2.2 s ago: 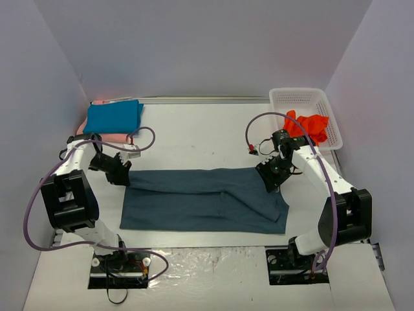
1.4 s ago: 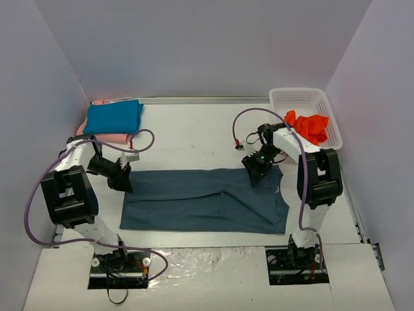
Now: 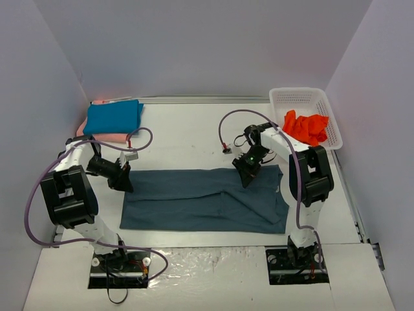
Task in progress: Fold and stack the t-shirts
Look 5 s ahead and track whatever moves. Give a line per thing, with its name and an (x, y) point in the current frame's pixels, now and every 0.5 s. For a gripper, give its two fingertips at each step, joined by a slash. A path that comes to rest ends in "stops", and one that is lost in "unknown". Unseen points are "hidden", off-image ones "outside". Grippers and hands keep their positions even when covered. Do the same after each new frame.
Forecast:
dark slate-blue t-shirt: (205, 201) (205, 201) (205, 201) (205, 201) (205, 201) (205, 201) (205, 201) (205, 200) (205, 195) (198, 178) (195, 172)
robot's left gripper: (133, 192)/(133, 192) (133, 191)/(133, 191) (133, 190)/(134, 190) (134, 192)/(134, 192) (134, 192)/(134, 192) (134, 192)/(134, 192) (134, 190)/(135, 191) (133, 189)/(134, 190) (133, 188)/(134, 190) (130, 182)/(131, 183) (134, 180)/(135, 182)
robot's right gripper: (244, 189)/(244, 189) (243, 200)/(243, 200) (238, 204)/(238, 204) (232, 209)/(232, 209) (227, 209)/(227, 209) (223, 212)/(225, 206) (241, 196)/(241, 196) (257, 198)/(257, 198) (258, 190)/(258, 190) (237, 144)/(237, 144) (212, 121)/(212, 121)

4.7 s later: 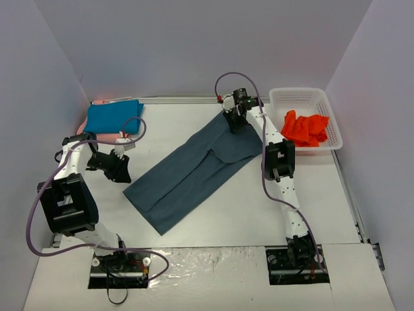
dark slate-blue t-shirt: (195, 172) (195, 172) (194, 170) (194, 171) (196, 172) (202, 175) (206, 175) (207, 171) (208, 165) (212, 159) (212, 159)
robot's left gripper: (129, 180)/(131, 182) (136, 179)/(138, 182) (145, 176)/(146, 176) (149, 184)/(149, 184) (155, 191)/(155, 191) (171, 202)/(171, 202) (190, 215)/(190, 215) (192, 208)/(192, 208) (173, 169)/(173, 169) (161, 169)/(161, 169) (153, 153)/(155, 155)
robot's right gripper: (230, 132)/(230, 132) (208, 118)/(208, 118) (230, 111)/(230, 111) (266, 151)/(266, 151) (266, 152)/(266, 152) (259, 162)/(259, 162) (247, 153)/(247, 153) (244, 154)/(244, 154) (237, 136)/(237, 136) (236, 128)/(236, 128) (237, 110)/(238, 110)

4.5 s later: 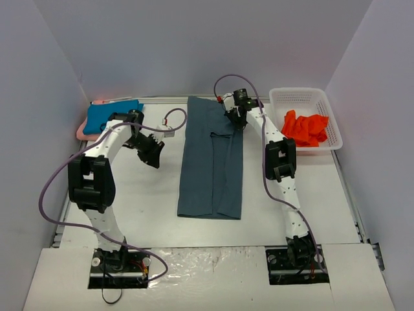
dark slate-blue t-shirt: (212, 159) (212, 159) (212, 159) (212, 158) (212, 156) (212, 154) (212, 149) stops
robot's left gripper: (160, 168)/(160, 168) (153, 155)/(155, 158) (154, 166)/(156, 169) (152, 168)/(153, 170) (152, 168)/(153, 170) (151, 167)/(152, 169) (150, 168)/(152, 170) (150, 168)/(152, 170) (148, 167)/(151, 170) (140, 153)/(153, 168) (145, 149)/(159, 163)
robot's right gripper: (236, 128)/(236, 128) (239, 110)/(239, 110) (231, 173)/(231, 173) (221, 183)/(221, 183) (218, 184)/(218, 184) (217, 181)/(217, 181) (219, 171)/(219, 171) (219, 167)/(219, 167) (218, 163)/(219, 162) (249, 136)/(251, 135) (262, 170)/(280, 158)

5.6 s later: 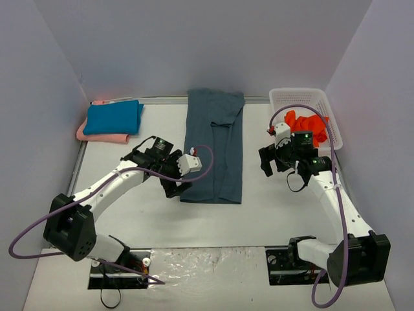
robot's left gripper: (176, 174)/(182, 193) (182, 186)/(183, 206) (183, 187)/(184, 202) (181, 190)/(182, 203) (183, 196)/(183, 198) (184, 200)/(184, 200) (185, 196)/(185, 196) (185, 202)/(185, 203) (184, 205)/(184, 205) stops
robot's right gripper: (261, 165)/(280, 158) (266, 164)/(285, 157) (268, 164)/(287, 158) (268, 164)/(288, 158) (269, 164)/(289, 158) (269, 165)/(289, 158) (256, 178)/(270, 162) (240, 198)/(243, 189) (237, 208)/(239, 197) (235, 210)/(236, 198) (235, 212)/(237, 200)

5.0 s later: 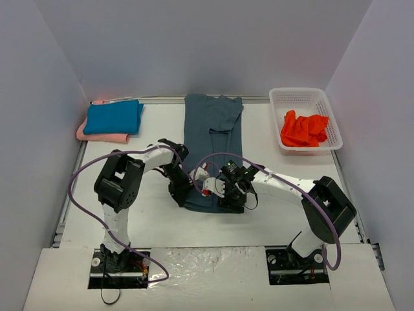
robot's left gripper: (183, 206)/(183, 206) (182, 203)/(182, 203) (183, 203)/(183, 203) (182, 202)/(182, 203) (181, 199)/(181, 199) (182, 200)/(182, 200) (182, 201)/(182, 201) (181, 202)/(181, 202) (182, 202)/(182, 202) (182, 202)/(182, 202) (181, 198)/(181, 198)
robot's right gripper: (235, 212)/(237, 200) (241, 216)/(243, 203) (242, 215)/(243, 203) (243, 210)/(243, 208) (241, 196)/(241, 196) (237, 203)/(238, 197) (232, 211)/(232, 205) (236, 218)/(237, 211) (236, 215)/(236, 212) (238, 212)/(238, 212) (241, 193)/(241, 193)

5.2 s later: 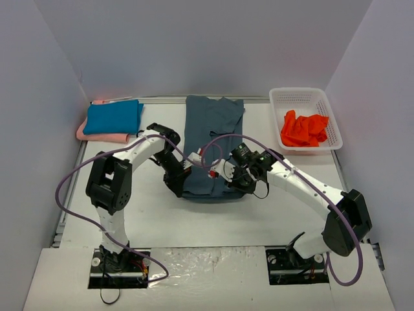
dark slate-blue t-shirt: (213, 151) (215, 154) (217, 154) (218, 151) (218, 146) (218, 144) (217, 142) stops
robot's left gripper: (181, 197)/(181, 197) (181, 198)/(181, 198) (184, 199)/(184, 199) (187, 181)/(187, 181) (188, 164)/(188, 164) (189, 151)/(189, 151) (189, 144)/(189, 144) (189, 144)/(189, 144) (189, 143)/(189, 144) (186, 143)/(188, 147) (183, 145)/(185, 149)
robot's right gripper: (241, 192)/(241, 192) (243, 197)/(243, 197) (246, 199)/(246, 199) (248, 185)/(248, 185) (247, 166)/(247, 166) (248, 150)/(248, 150) (246, 142)/(246, 142) (246, 141)/(246, 141) (245, 136)/(245, 136) (244, 137)/(247, 132) (244, 136)/(249, 129)

